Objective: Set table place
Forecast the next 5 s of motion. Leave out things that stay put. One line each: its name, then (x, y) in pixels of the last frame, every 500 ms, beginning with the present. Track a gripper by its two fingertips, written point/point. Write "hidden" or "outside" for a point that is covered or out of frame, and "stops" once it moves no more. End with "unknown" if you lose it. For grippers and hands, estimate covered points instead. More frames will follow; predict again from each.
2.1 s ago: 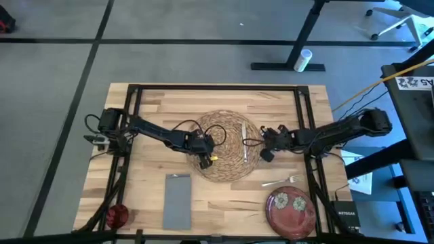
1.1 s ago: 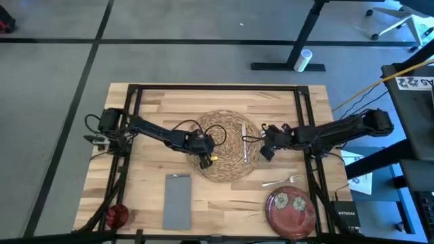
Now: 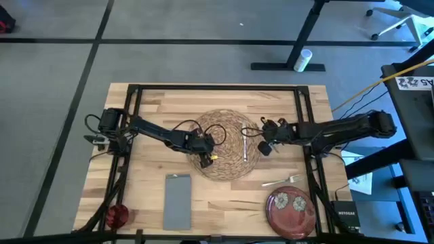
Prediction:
silver spoon: (268, 141) (262, 139) (259, 142) (258, 143) (258, 141) (258, 139) (256, 139) (258, 137) (257, 133) (253, 135) (251, 137)
left gripper: (197, 149)/(196, 152) (197, 149)/(196, 152) (197, 149)/(196, 152) (197, 149)/(196, 152) (197, 149)/(196, 152) (197, 149)/(196, 152) (197, 149)/(196, 152) (195, 145)/(195, 148) (193, 142)/(192, 144) stops
right gripper: (267, 141)/(269, 138) (260, 140)/(262, 138) (256, 142)/(258, 139) (256, 143)/(258, 140) (257, 141)/(258, 139) (257, 140)/(258, 137) (256, 140)/(257, 137) (256, 138)/(258, 136) (256, 134)/(258, 131) (252, 135)/(255, 134) (249, 136)/(252, 135)

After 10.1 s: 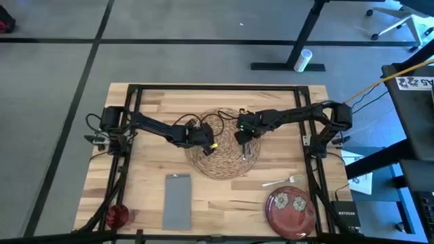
left gripper: (191, 142)/(191, 145) (192, 142)/(191, 145) (192, 142)/(192, 145) (193, 141)/(191, 148) (193, 141)/(189, 151) (191, 151)/(187, 162) (189, 159)/(185, 171) (189, 161)/(184, 173) (189, 161)/(185, 173) (190, 163)/(185, 175) (190, 164)/(186, 177)
right gripper: (247, 137)/(250, 136) (248, 138)/(254, 137) (249, 138)/(256, 136) (252, 138)/(259, 137) (256, 138)/(264, 138) (267, 165)/(275, 163) (276, 189)/(284, 183) (278, 192)/(283, 186) (280, 192)/(283, 189) stops

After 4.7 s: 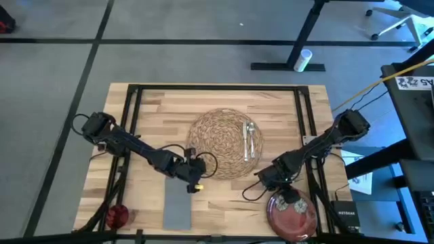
red plate with flower pattern: (292, 215) (291, 215) (290, 216) (277, 210) (259, 198) (237, 167) (226, 148) (222, 149) (220, 144) stops
left gripper: (190, 164)/(186, 176) (190, 165)/(186, 177) (189, 165)/(185, 177) (187, 168)/(182, 180) (184, 170)/(179, 182) stops
right gripper: (281, 192)/(283, 190) (280, 193)/(283, 190) (280, 194)/(282, 191) (272, 188)/(274, 185) (262, 176)/(264, 174) (248, 147)/(250, 145) (240, 131)/(242, 128) (236, 131)/(238, 129) (234, 128)/(236, 125) (231, 127)/(236, 123) (237, 121)/(244, 117)

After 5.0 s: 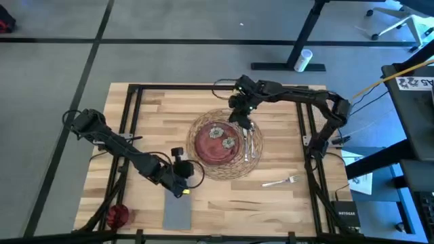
left gripper: (182, 169)/(177, 182) (181, 170)/(175, 184) (173, 179)/(164, 193) (154, 195)/(138, 211) (138, 209)/(118, 221) (132, 212)/(112, 222) (130, 213)/(111, 222) (129, 213)/(112, 222) (130, 212)/(113, 222) (153, 173)/(142, 185) (176, 134)/(171, 148)
right gripper: (237, 121)/(244, 117) (241, 132)/(248, 128) (244, 144)/(252, 140) (246, 156)/(255, 151) (247, 157)/(256, 152) (248, 157)/(256, 152) (249, 157)/(257, 152) (250, 157)/(258, 152) (250, 157)/(258, 152) (255, 156)/(260, 149) (261, 155)/(261, 146)

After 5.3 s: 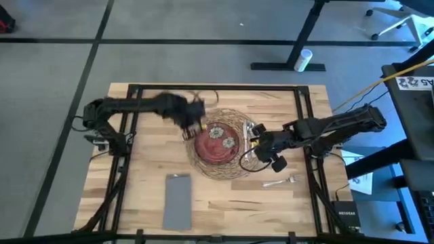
left gripper: (190, 110)/(188, 125) (186, 96)/(192, 110) (191, 96)/(196, 110) (192, 97)/(197, 111) (193, 94)/(197, 111) (194, 91)/(199, 111) (197, 97)/(201, 117) (199, 134)/(196, 154) (202, 159)/(198, 173) (204, 171)/(203, 175) (203, 178)/(202, 181)

